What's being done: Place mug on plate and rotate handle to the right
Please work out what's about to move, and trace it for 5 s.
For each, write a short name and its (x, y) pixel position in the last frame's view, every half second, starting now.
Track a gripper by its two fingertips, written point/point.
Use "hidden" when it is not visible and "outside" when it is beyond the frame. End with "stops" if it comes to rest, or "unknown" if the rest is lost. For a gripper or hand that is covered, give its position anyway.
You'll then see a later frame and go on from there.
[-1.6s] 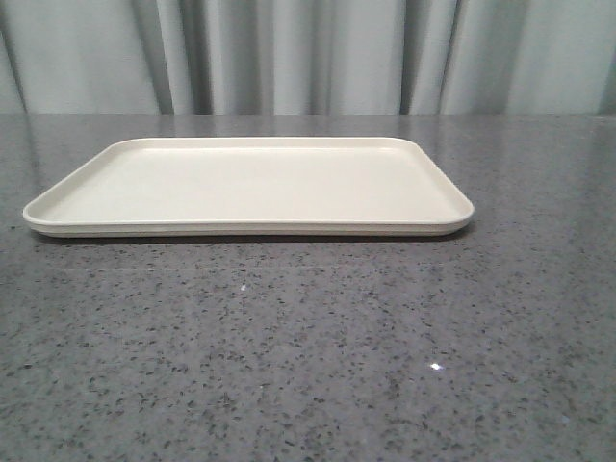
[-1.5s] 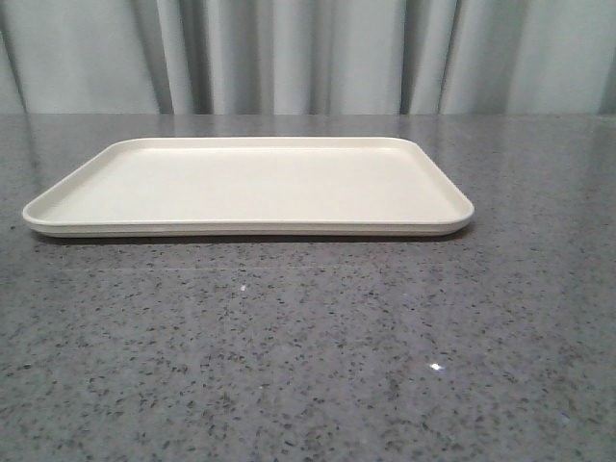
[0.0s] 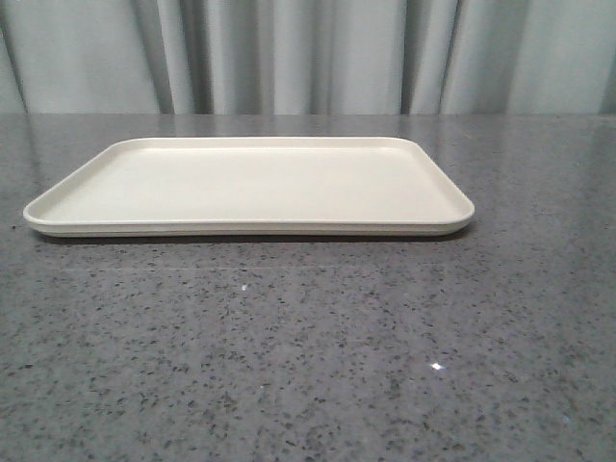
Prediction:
white smiley mug with black handle: hidden hidden hidden hidden hidden hidden hidden (54, 2) (238, 67) (248, 116) (248, 129)
left gripper: outside outside outside outside outside outside outside outside (193, 17)/(181, 14) (213, 73)/(198, 69) (215, 83)/(197, 79)

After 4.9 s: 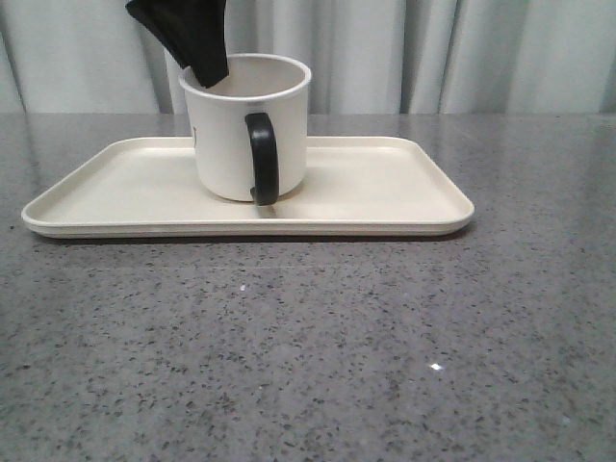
white smiley mug with black handle: (247, 128) (249, 134) (250, 136) (250, 136) (250, 136) (250, 136) (250, 136) (250, 136) (254, 135) (272, 106) (282, 10)
left gripper: (213, 86)/(197, 81) (224, 75)/(194, 71) outside outside outside outside outside outside outside outside outside
right gripper: outside outside outside outside outside outside outside (278, 57)/(338, 57) (276, 101)/(325, 100) (296, 104)/(310, 101) outside

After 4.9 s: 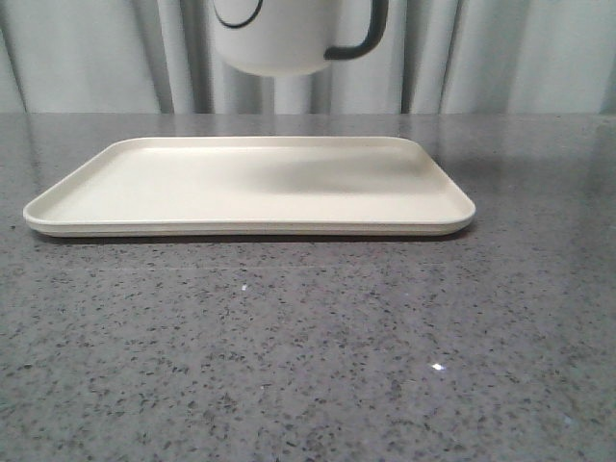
white smiley mug with black handle: (283, 12) (277, 5) (278, 47) (277, 103) (273, 139) (271, 142) (270, 142) (269, 143) (267, 145) stops
right gripper: outside outside (264, 28)/(273, 26) (257, 68)/(266, 65) (251, 109)/(260, 105) (249, 115)/(259, 111) (248, 115)/(257, 111) (247, 115)/(258, 110) (241, 94)/(254, 88) (229, 52)/(246, 44) outside

